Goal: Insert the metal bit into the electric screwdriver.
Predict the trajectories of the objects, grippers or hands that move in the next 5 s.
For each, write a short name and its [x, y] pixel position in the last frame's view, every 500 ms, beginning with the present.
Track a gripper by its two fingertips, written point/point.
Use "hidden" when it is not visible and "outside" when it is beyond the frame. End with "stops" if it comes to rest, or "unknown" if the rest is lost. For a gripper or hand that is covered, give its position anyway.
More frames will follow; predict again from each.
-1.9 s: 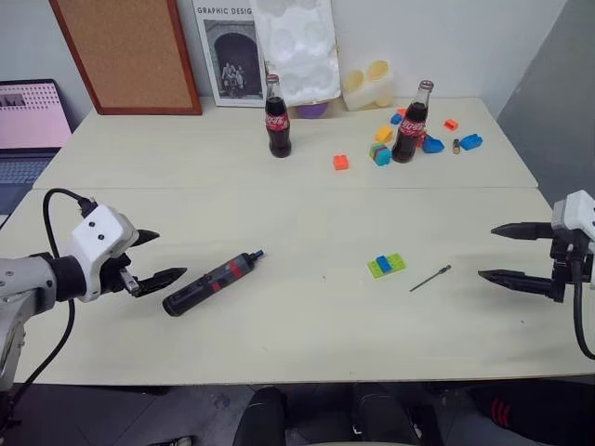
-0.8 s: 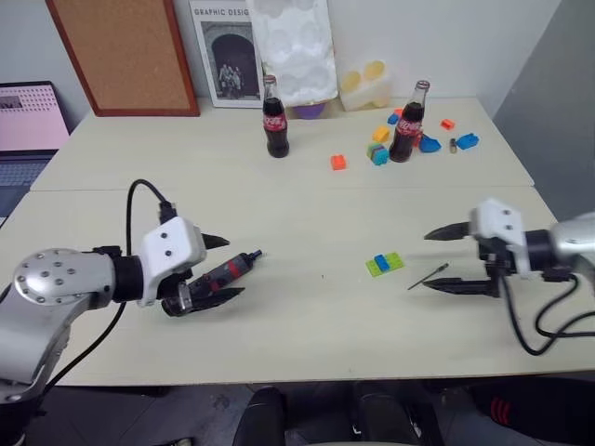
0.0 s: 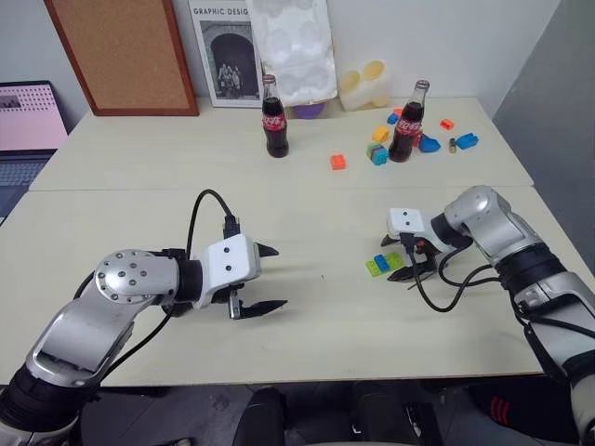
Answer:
green and blue toy brick: [386, 265] [439, 263] [493, 262] [525, 260] [519, 259] [526, 264] stops
black electric screwdriver: [211, 282] [211, 282] [211, 282] [211, 282] [211, 282] [211, 282] [211, 282] [211, 282] [212, 278] [238, 259] [303, 215]
left gripper: [288, 301]/[280, 254] [334, 296]/[326, 246] [380, 290]/[373, 239] [394, 278]/[384, 227] [328, 238]/[311, 197] [249, 249]/[231, 213] [244, 271]/[230, 240] [253, 275]/[238, 246] [254, 270]/[242, 248] [277, 248]/[266, 230] [333, 193]/[314, 179]
right gripper: [387, 279]/[380, 245] [437, 276]/[435, 248] [487, 272]/[490, 251] [508, 269]/[518, 249] [464, 269]/[483, 237] [380, 301]/[385, 253] [335, 324]/[336, 272] [323, 332]/[326, 280] [322, 335]/[326, 282] [338, 319]/[346, 266] [364, 256]/[381, 208]

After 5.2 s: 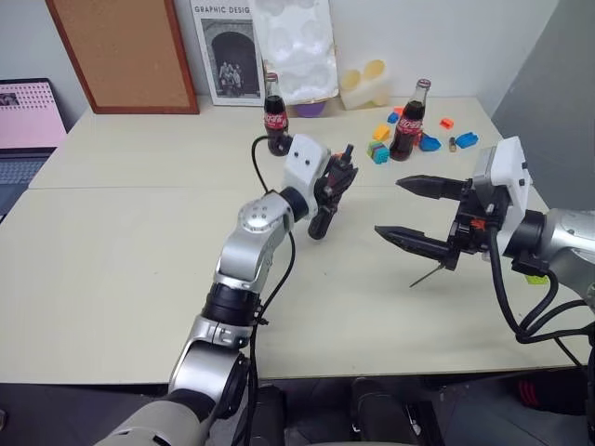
black electric screwdriver: [331, 195] [310, 210] [306, 212] [305, 211] [305, 211] [305, 212] [309, 214] [315, 217] [322, 216] [318, 211] [318, 211]
metal screwdriver bit: [429, 274] [429, 274] [429, 274] [423, 271] [423, 270] [423, 269] [407, 236] [382, 185] [351, 143] [318, 125] [319, 132]
left gripper: [358, 168]/[335, 157] [328, 186]/[306, 177] [323, 190]/[301, 180] [323, 187]/[301, 177] [323, 188]/[301, 178] [323, 188]/[301, 179] [328, 190]/[306, 180] [334, 193]/[313, 182] [341, 193]/[320, 181] [335, 187]/[313, 178] [335, 187]/[313, 179]
right gripper: [374, 228]/[395, 182] [368, 237]/[388, 191] [408, 254]/[418, 210] [445, 287]/[425, 253] [434, 279]/[420, 256] [422, 269]/[419, 260] [404, 239]/[404, 232] [379, 192]/[381, 186] [347, 152]/[350, 148] [314, 134]/[318, 130] [316, 139]/[319, 135]

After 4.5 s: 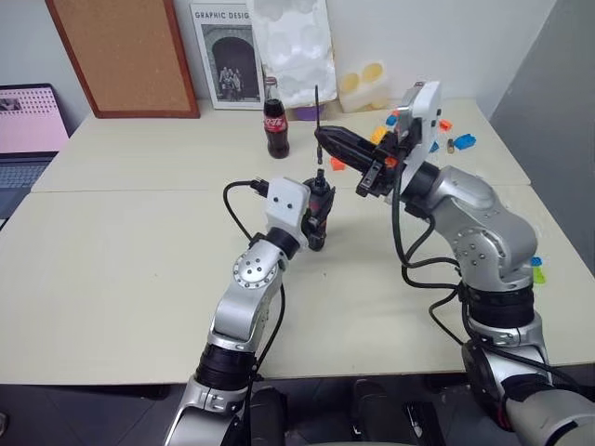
metal screwdriver bit: [318, 125] [319, 132] [321, 139] [321, 139] [321, 139] [322, 139] [321, 139] [319, 143] [322, 145] [327, 148] [327, 151]
right gripper: [314, 134]/[318, 130] [316, 139]/[319, 135] [317, 144]/[321, 140] [317, 144]/[321, 141] [317, 145]/[321, 141] [317, 145]/[321, 141] [317, 145]/[321, 141] [315, 147]/[318, 143] [318, 151]/[322, 148] [322, 159]/[326, 155] [322, 162]/[326, 158]

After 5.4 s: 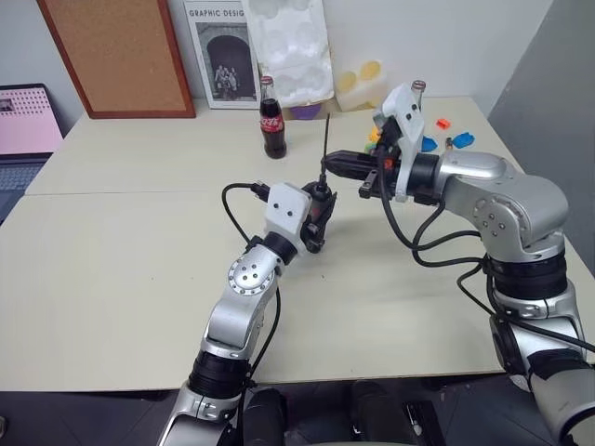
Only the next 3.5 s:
black electric screwdriver: [318, 215] [319, 215] [319, 215] [315, 210] [293, 197] [268, 212] [271, 212] [273, 213]
metal screwdriver bit: [325, 151] [327, 152] [327, 152] [325, 148] [321, 149] [334, 216] [336, 221] [338, 225]
left gripper: [337, 191]/[316, 182] [338, 192]/[317, 183] [337, 191]/[317, 182] [334, 188]/[313, 179] [314, 187]/[297, 172] [296, 227]/[295, 204] [300, 230]/[295, 201] [303, 232]/[294, 198]
right gripper: [321, 162]/[324, 158] [323, 164]/[326, 159] [317, 182]/[327, 164] [324, 178]/[344, 146] [365, 191]/[386, 154] [392, 236]/[406, 189] [388, 243]/[400, 198] [383, 251]/[393, 206]

